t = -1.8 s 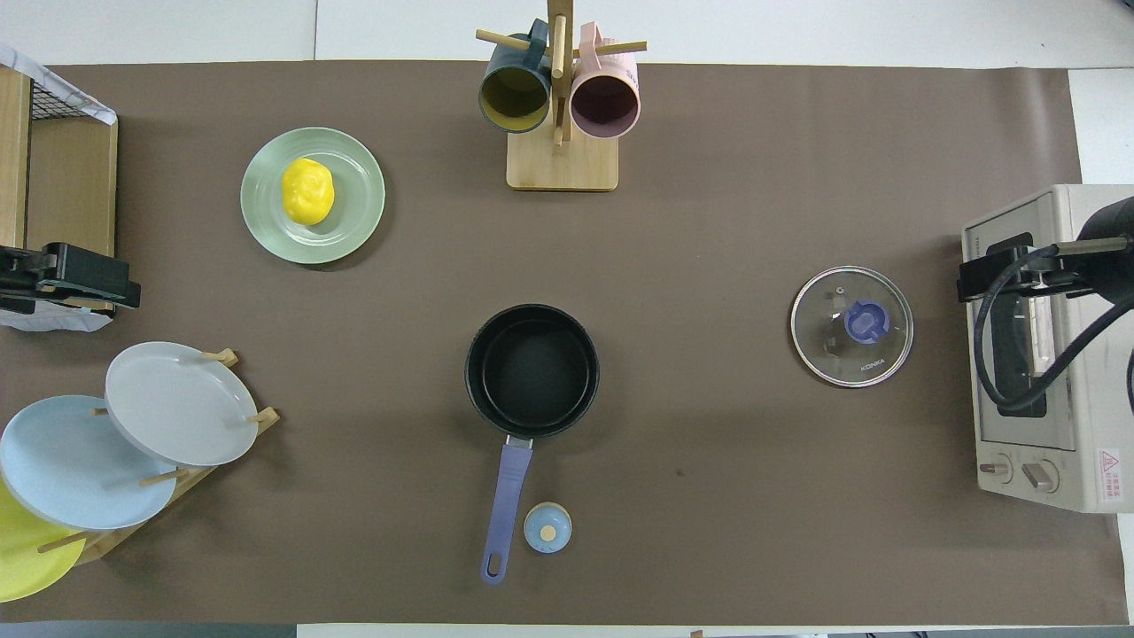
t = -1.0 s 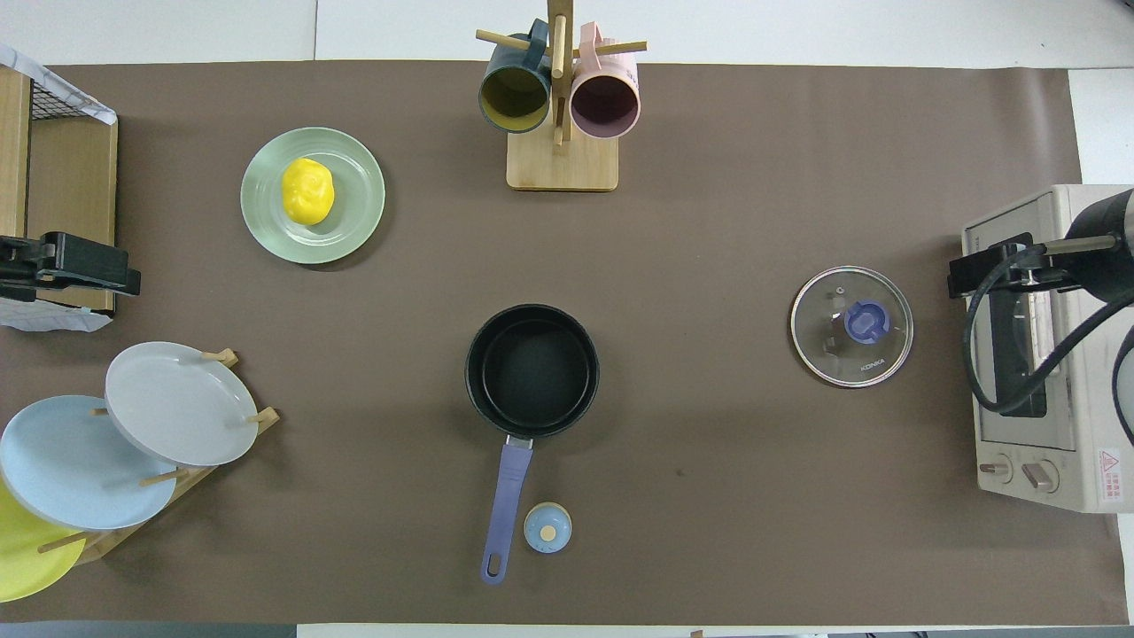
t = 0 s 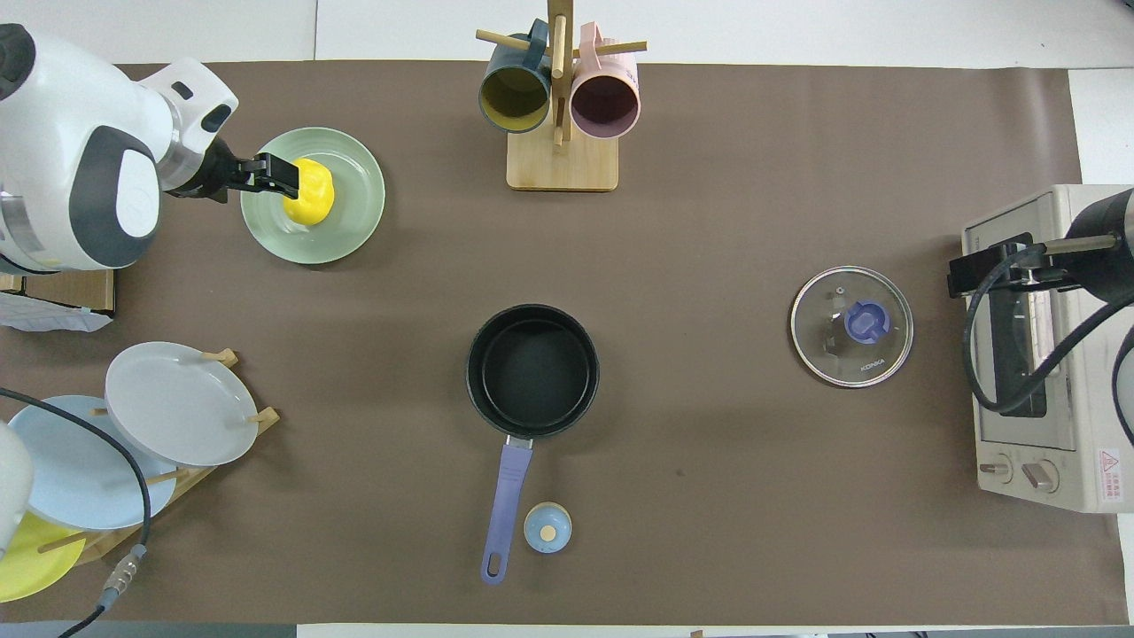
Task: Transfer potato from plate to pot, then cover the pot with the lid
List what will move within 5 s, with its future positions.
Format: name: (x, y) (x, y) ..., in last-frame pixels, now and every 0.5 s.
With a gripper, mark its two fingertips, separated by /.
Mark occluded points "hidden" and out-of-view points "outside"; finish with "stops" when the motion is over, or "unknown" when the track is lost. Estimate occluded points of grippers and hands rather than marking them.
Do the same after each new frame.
yellow potato: (308, 190) (308, 190) (308, 190) (308, 191) (305, 191) (297, 185) (437, 286) (519, 356) (532, 375) stops
robot's left gripper: (287, 186)/(221, 191) (321, 190)/(259, 188) (322, 184)/(260, 179) (334, 182)/(274, 175) (326, 183)/(284, 177) (315, 163)/(267, 172) (468, 271)/(417, 284) (543, 339)/(497, 349) (554, 354)/(509, 362) (554, 349)/(510, 355) (546, 359)/(503, 363)
robot's right gripper: (1056, 279)/(956, 285) (1055, 279)/(955, 285) (1046, 274)/(947, 281) (1039, 274)/(941, 281) (1038, 275)/(940, 282) (990, 252)/(897, 263) (911, 225)/(832, 238) (885, 230)/(814, 247) (883, 260)/(817, 275) (886, 280)/(822, 293) (882, 300)/(820, 312)

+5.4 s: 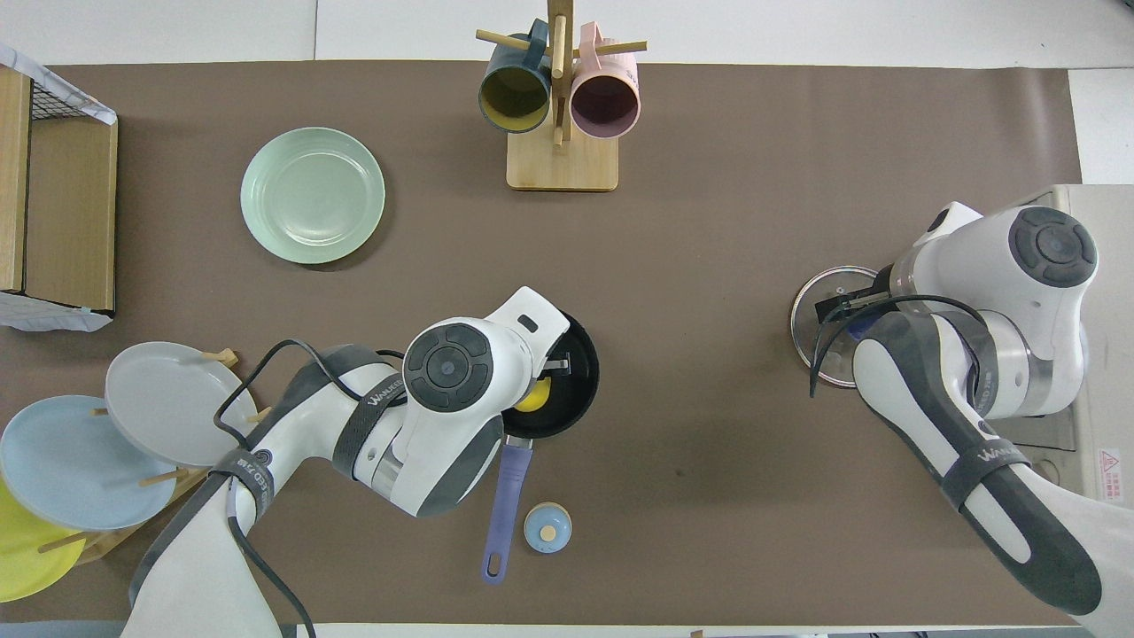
glass lid with blue knob: (852, 326) (852, 326) (852, 326) (849, 328) (807, 315) (746, 298) (618, 331) hidden hidden hidden hidden
robot's left gripper: (548, 363)/(505, 366) (551, 362)/(499, 365) (556, 360)/(493, 364) (545, 342)/(478, 348) (447, 285)/(369, 298) (236, 244)/(148, 252) (128, 263)/(25, 265) (141, 271)/(40, 272) (144, 268)/(42, 268) (144, 269)/(43, 269) (153, 289)/(53, 288)
robot's right gripper: (889, 305)/(827, 317) (885, 310)/(828, 322) (881, 311)/(830, 323) (875, 312)/(834, 322) (887, 287)/(843, 298) (789, 280)/(737, 287) (652, 314)/(598, 312) (559, 337)/(508, 334) (554, 345)/(504, 342) (546, 365)/(498, 364) (547, 366)/(498, 365)

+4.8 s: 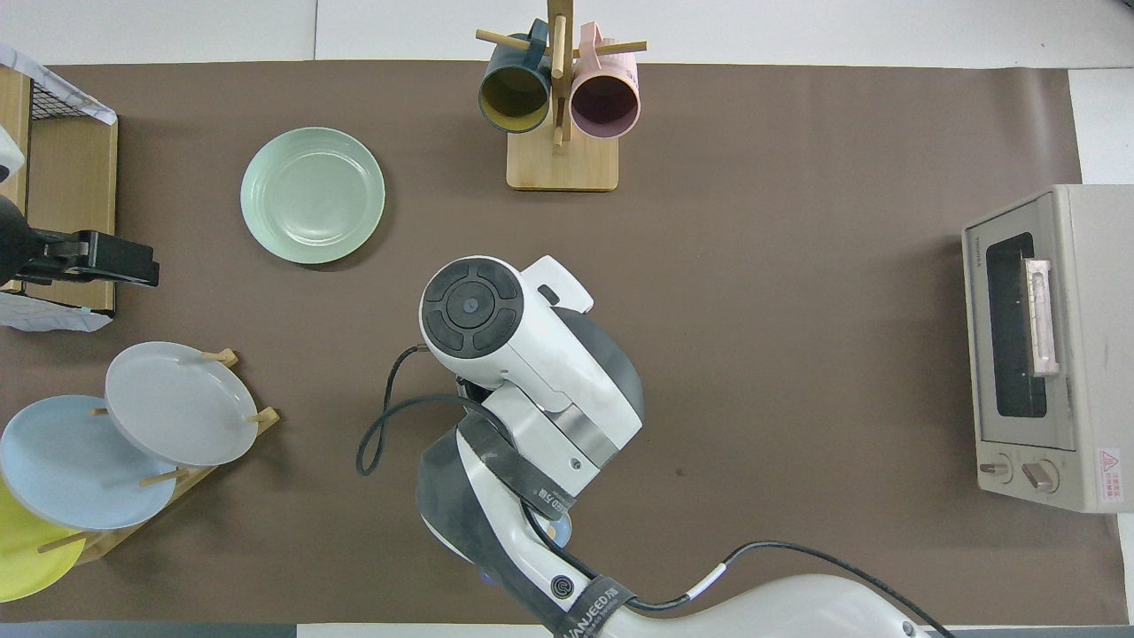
robot's left gripper: (146, 271)/(46, 271) (152, 294)/(52, 294) stops
robot's right gripper: (546, 365)/(498, 364) (548, 366)/(499, 365) (554, 366)/(506, 364) (564, 365)/(496, 363) (585, 326)/(509, 320) (659, 302)/(576, 292) (818, 248)/(730, 245) (922, 265)/(825, 261) (956, 280)/(858, 279) (985, 295)/(884, 297) (1014, 307)/(912, 311)

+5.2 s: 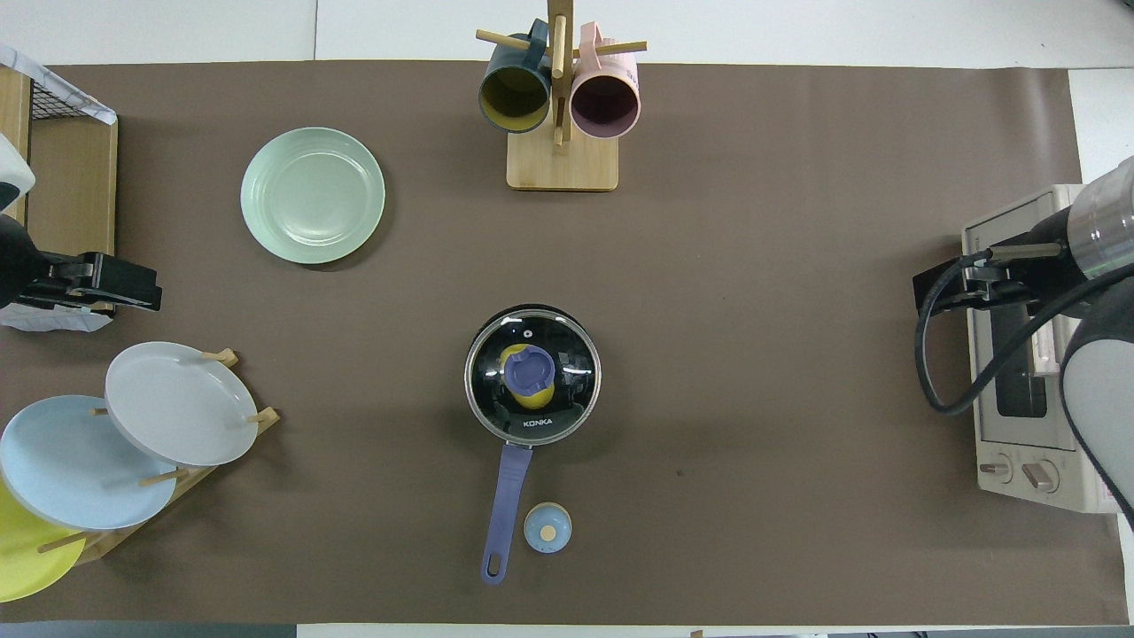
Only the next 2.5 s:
robot's right gripper: (1027, 303)/(925, 305) (1075, 291)/(975, 290) (1074, 282)/(974, 282) (1079, 284)/(979, 285) (1094, 289)/(994, 287) (1093, 289)/(992, 288)

